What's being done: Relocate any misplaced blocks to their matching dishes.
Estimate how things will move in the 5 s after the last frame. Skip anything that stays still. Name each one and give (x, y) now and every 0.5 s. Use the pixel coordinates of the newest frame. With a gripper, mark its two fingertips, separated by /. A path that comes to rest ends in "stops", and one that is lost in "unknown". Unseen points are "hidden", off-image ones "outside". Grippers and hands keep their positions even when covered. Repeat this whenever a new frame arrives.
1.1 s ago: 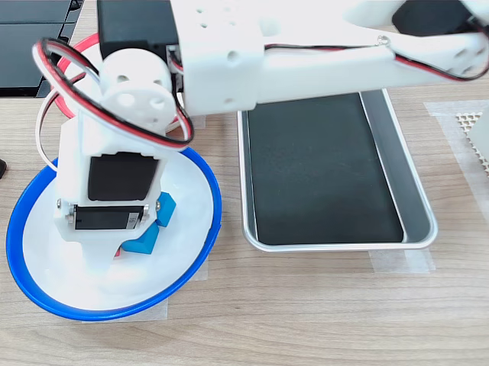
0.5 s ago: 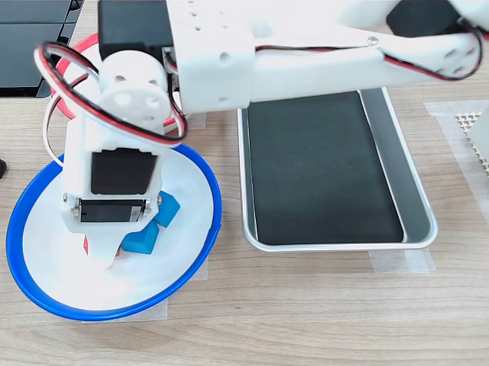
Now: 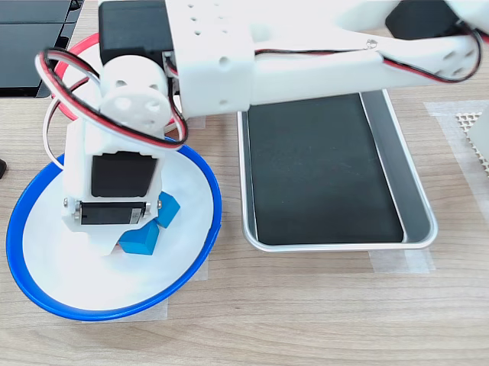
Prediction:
red cube: (105, 234) (98, 190) (90, 145) (87, 100) (109, 51) (131, 72) (141, 83) (140, 84) stops
gripper: (114, 212)/(113, 219) (114, 212)/(114, 213) (86, 184)/(85, 185) (94, 86)/(93, 87) (114, 42)/(113, 42) (135, 65)/(134, 66) (140, 75)/(136, 78) (137, 70)/(129, 77) (138, 45)/(134, 49) (237, 61)/(237, 61) (293, 78)/(293, 78)

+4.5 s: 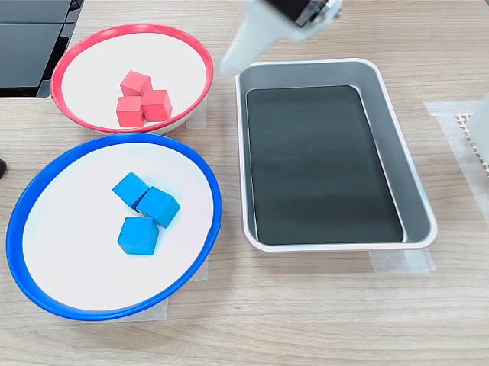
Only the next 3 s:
gripper: (237, 61)/(237, 61) (293, 78)/(293, 78) (323, 77)/(323, 77) (334, 107)/(334, 107) (332, 114)/(332, 114) stops

